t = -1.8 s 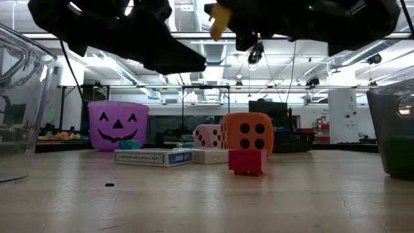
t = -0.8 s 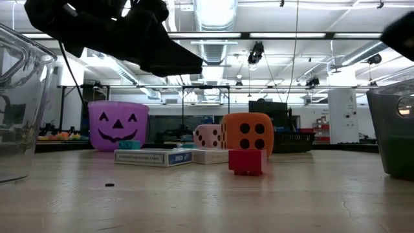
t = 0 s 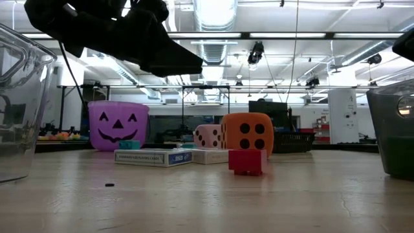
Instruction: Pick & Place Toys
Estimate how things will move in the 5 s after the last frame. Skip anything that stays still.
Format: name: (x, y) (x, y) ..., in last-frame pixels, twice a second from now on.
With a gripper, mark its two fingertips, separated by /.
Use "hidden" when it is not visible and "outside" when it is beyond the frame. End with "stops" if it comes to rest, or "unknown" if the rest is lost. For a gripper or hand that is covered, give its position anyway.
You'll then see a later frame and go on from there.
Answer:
red toy block: (247, 162) (247, 162) (247, 162) (247, 162) (247, 162) (247, 162) (247, 162) (247, 162) (247, 162) (218, 126) (171, 65)
robot's left gripper: (202, 71)/(202, 63) (202, 71)/(202, 63) (202, 72)/(202, 64) (199, 77)/(200, 71) (179, 59)/(179, 51) (168, 59)/(166, 49) stops
robot's right gripper: outside outside/(347, 1) outside (261, 48)/(251, 62) (246, 125)/(239, 124) (252, 136)/(247, 138) (248, 139)/(246, 142) (253, 165)/(249, 164) (246, 174)/(244, 169) (244, 172)/(243, 169) (200, 114)/(199, 117)

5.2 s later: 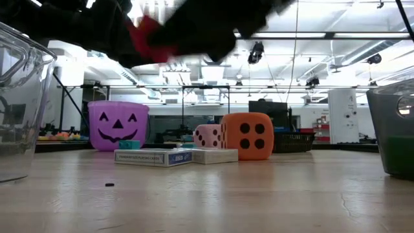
red toy block: (151, 40) hidden (292, 1) hidden hidden hidden hidden hidden hidden hidden hidden
robot's left gripper: (168, 59)/(166, 50) (168, 59)/(166, 50) (167, 61)/(165, 52) (167, 61)/(166, 51) (167, 59)/(166, 49) (167, 59)/(166, 49) (168, 58)/(166, 48) (167, 60)/(166, 50) (161, 95)/(164, 91) (146, 121)/(133, 128) (136, 143)/(117, 153)
robot's right gripper: (152, 45)/(153, 55) outside outside outside outside outside outside outside outside/(323, 9) outside/(324, 22) outside/(324, 21)

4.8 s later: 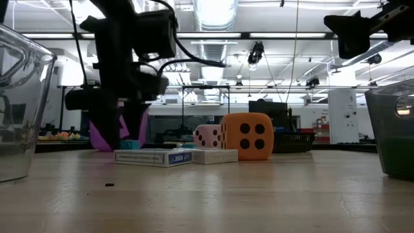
teal toy block: (129, 147) (129, 147) (131, 146) (147, 125) (208, 45) (220, 34) (227, 29) (241, 30) (240, 31) (239, 34) (269, 16)
robot's left gripper: (136, 140)/(117, 149) (143, 143)/(127, 152) (137, 146)/(131, 149) (145, 134)/(140, 136) (209, 33)/(209, 30) (221, 31)/(221, 26) (224, 21)/(224, 15) (239, 25)/(240, 20) (238, 26)/(239, 21) (237, 31)/(239, 25) (189, 41)/(185, 30)
robot's right gripper: outside/(324, 22) outside/(323, 20) outside/(321, 21) outside/(321, 23) outside/(304, 26) (254, 11)/(250, 32) (237, 28)/(236, 47) (234, 28)/(233, 47) (233, 33)/(233, 47) (234, 36)/(233, 40) (242, 11)/(240, 16)

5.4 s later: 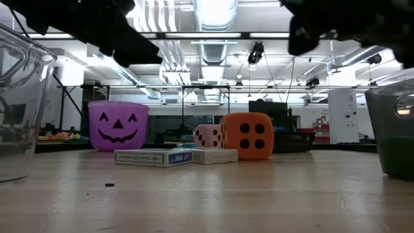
teal toy block: (292, 1) (404, 35) hidden hidden hidden hidden hidden hidden hidden hidden hidden
robot's left gripper: (162, 62)/(159, 53) (162, 65)/(159, 57) (162, 65)/(159, 57) (162, 65)/(159, 57) (164, 61)/(162, 52) (164, 59)/(163, 49) (186, 106)/(193, 103) (188, 128)/(202, 128) (183, 134)/(198, 133) (183, 144)/(200, 143) (187, 145)/(202, 146)
robot's right gripper: outside outside/(411, 45) outside outside outside outside outside outside/(346, 1) outside outside outside

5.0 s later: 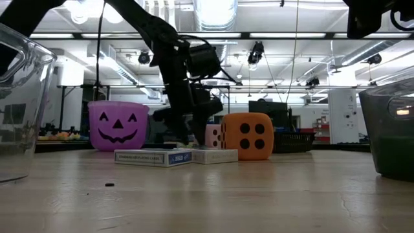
yellow toy block: hidden hidden hidden hidden (181, 146) (181, 146) (181, 146) (192, 125) (225, 42) (229, 41) (233, 40)
robot's left gripper: (187, 145)/(202, 146) (198, 142)/(213, 142) (195, 149)/(210, 150) (194, 138)/(206, 142) (182, 144)/(193, 149) (180, 146)/(191, 151) (182, 147)/(186, 149) (193, 126)/(196, 127) (229, 45)/(231, 41) (234, 48)/(234, 43) (236, 37)/(236, 32)
robot's right gripper: outside outside outside outside outside outside outside outside (316, 2)/(298, 22) (250, 16)/(245, 33) (247, 22)/(240, 40)

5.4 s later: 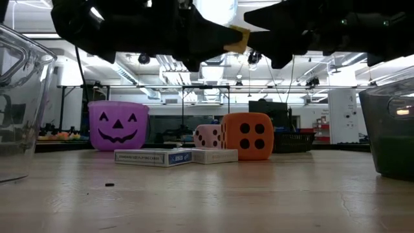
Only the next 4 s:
yellow toy block: (237, 39) (241, 38) (243, 37) (241, 32) hidden hidden hidden hidden hidden
robot's left gripper: (241, 41)/(241, 36) (250, 36)/(250, 31) (249, 38)/(249, 33) (242, 40)/(240, 28) (230, 41)/(226, 28) (216, 51)/(211, 38) (215, 56)/(211, 45) (214, 60)/(211, 49) (190, 1)/outside
robot's right gripper: (243, 20)/(237, 39) (243, 24)/(238, 41) (237, 32)/(235, 38) (240, 24)/(238, 29) outside outside outside outside outside

